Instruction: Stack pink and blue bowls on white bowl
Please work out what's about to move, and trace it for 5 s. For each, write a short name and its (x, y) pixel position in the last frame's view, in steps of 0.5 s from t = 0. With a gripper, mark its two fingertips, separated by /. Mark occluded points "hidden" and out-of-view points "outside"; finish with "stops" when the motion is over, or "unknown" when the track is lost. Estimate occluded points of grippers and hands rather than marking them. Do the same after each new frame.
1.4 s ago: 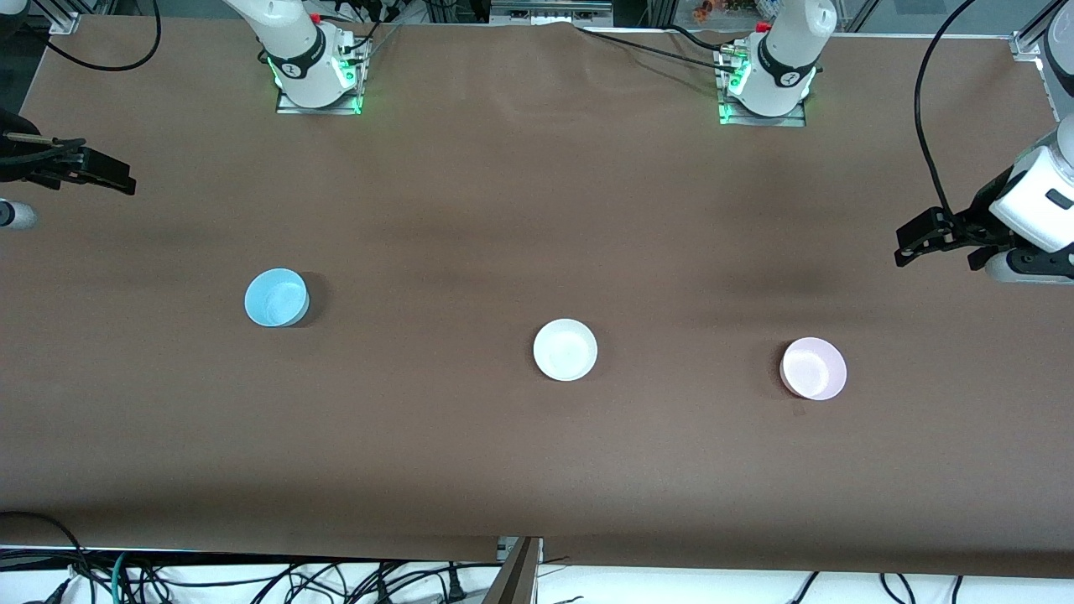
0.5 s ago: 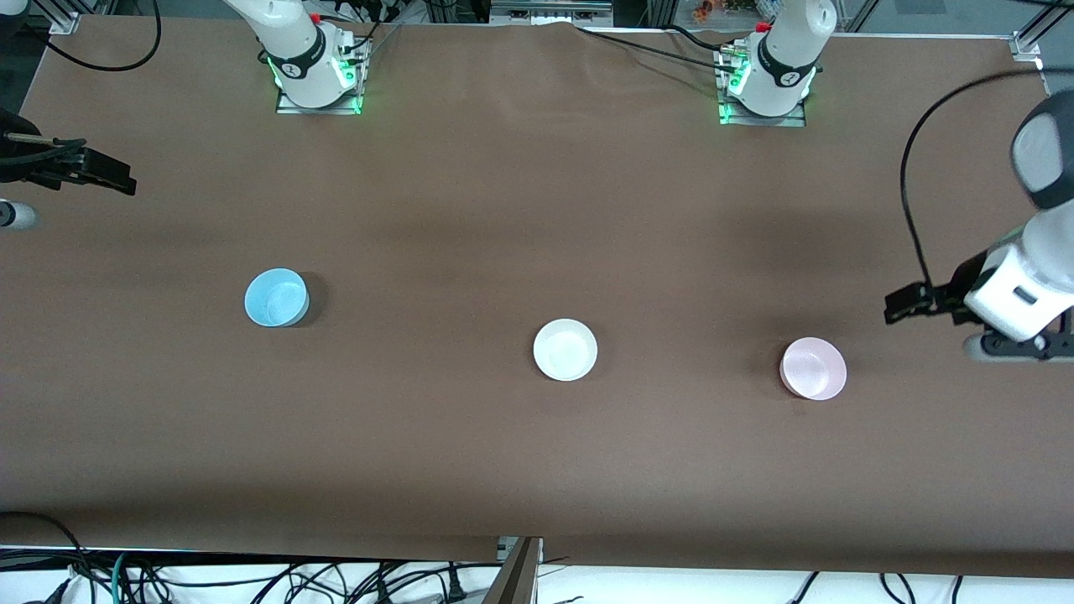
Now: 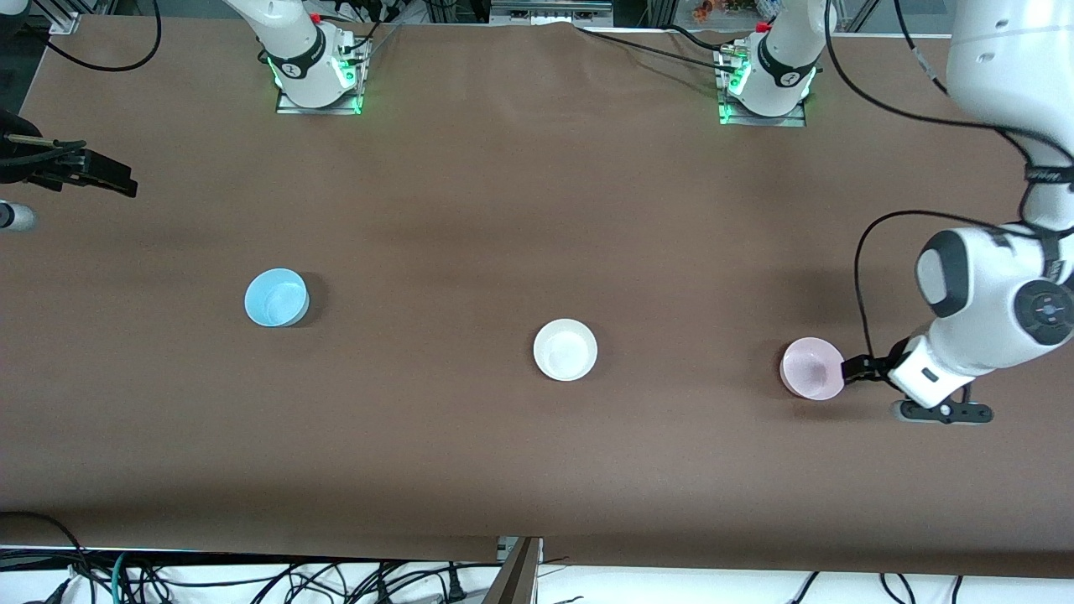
pink bowl: (814, 367) (814, 367) (814, 367) (814, 367) (814, 367) (813, 367) (809, 364) (750, 354) (667, 332) (593, 315) (569, 335)
robot's left gripper: (846, 380)/(897, 382) (831, 370)/(876, 370) (828, 369)/(868, 369) (829, 364)/(863, 365) (829, 361)/(855, 362) (835, 361)/(842, 361) (836, 366)/(838, 366) (799, 360)/(800, 360) (690, 324)/(692, 323) (613, 302)/(614, 301) (590, 321)/(591, 320)
robot's right gripper: (62, 184)/(131, 190) (77, 202)/(143, 207) (100, 230)/(162, 235) (141, 278)/(197, 283) (166, 302)/(217, 305) (190, 305)/(237, 308) (207, 305)/(250, 307) (216, 307)/(253, 306) (218, 308)/(253, 304) (229, 311)/(260, 304) (243, 310)/(256, 307)

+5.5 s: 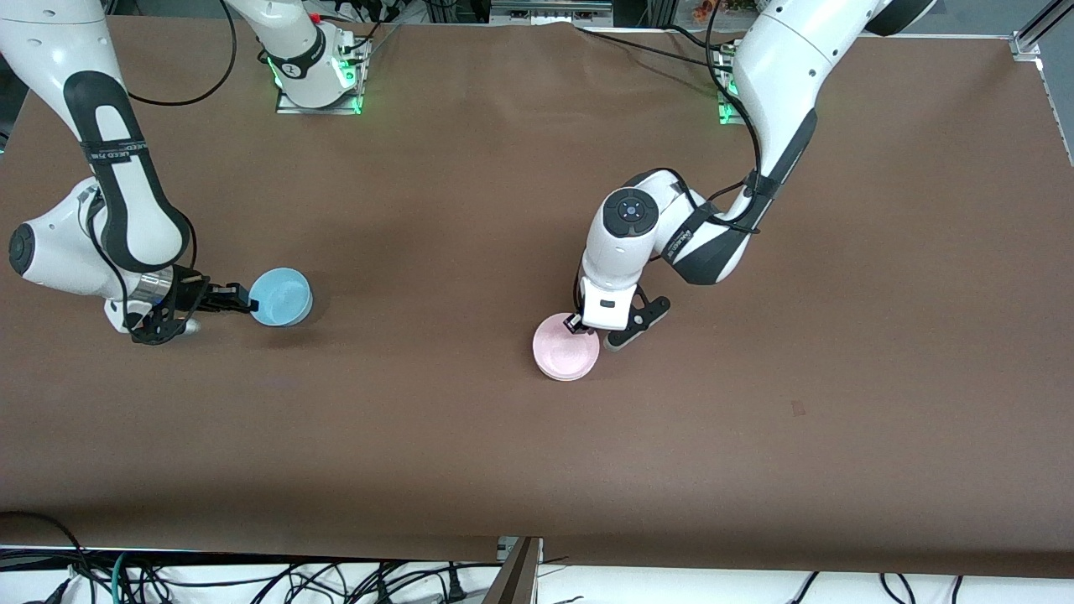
blue bowl: (280, 297) (283, 299) (294, 300) (320, 300) (341, 309) (410, 322) (461, 332) (512, 342) (555, 350) stops
robot's left gripper: (586, 330)/(587, 329) (582, 330)/(583, 330) (582, 335)/(583, 334) (580, 337)/(584, 334) (581, 352)/(589, 345) (619, 342)/(626, 336) (663, 296)/(674, 288) (781, 241)/(797, 236) (886, 232)/(903, 231) (857, 219)/(873, 218) (855, 210)/(876, 209)
robot's right gripper: (247, 308)/(256, 306) (253, 306)/(253, 306) (257, 305)/(258, 305) (288, 307)/(288, 307) (302, 320)/(303, 320) (379, 332)/(379, 331) (457, 344)/(458, 344) (497, 352)/(498, 352) (522, 346)/(523, 346) stops

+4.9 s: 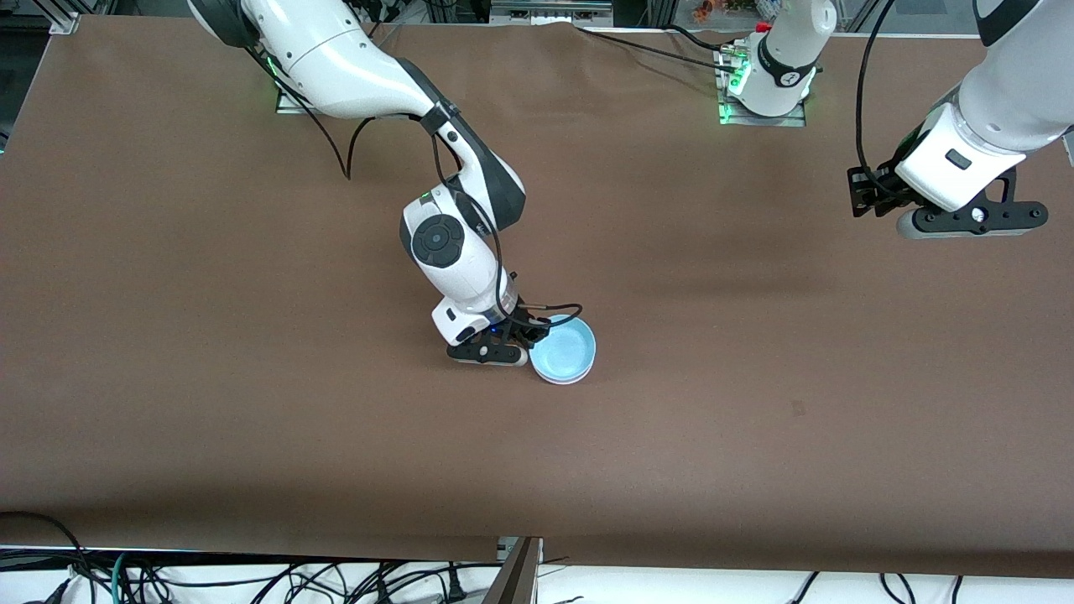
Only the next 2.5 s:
robot's left gripper: (855, 210)/(875, 209) (853, 211)/(878, 210) (841, 211)/(895, 210) (842, 211)/(904, 212) (861, 223)/(925, 226) (854, 243)/(919, 246)
robot's right gripper: (530, 345)/(531, 345) (529, 346)/(530, 346) (531, 346)/(532, 346) (508, 344)/(534, 346) (346, 315)/(402, 310) (167, 258)/(229, 255)

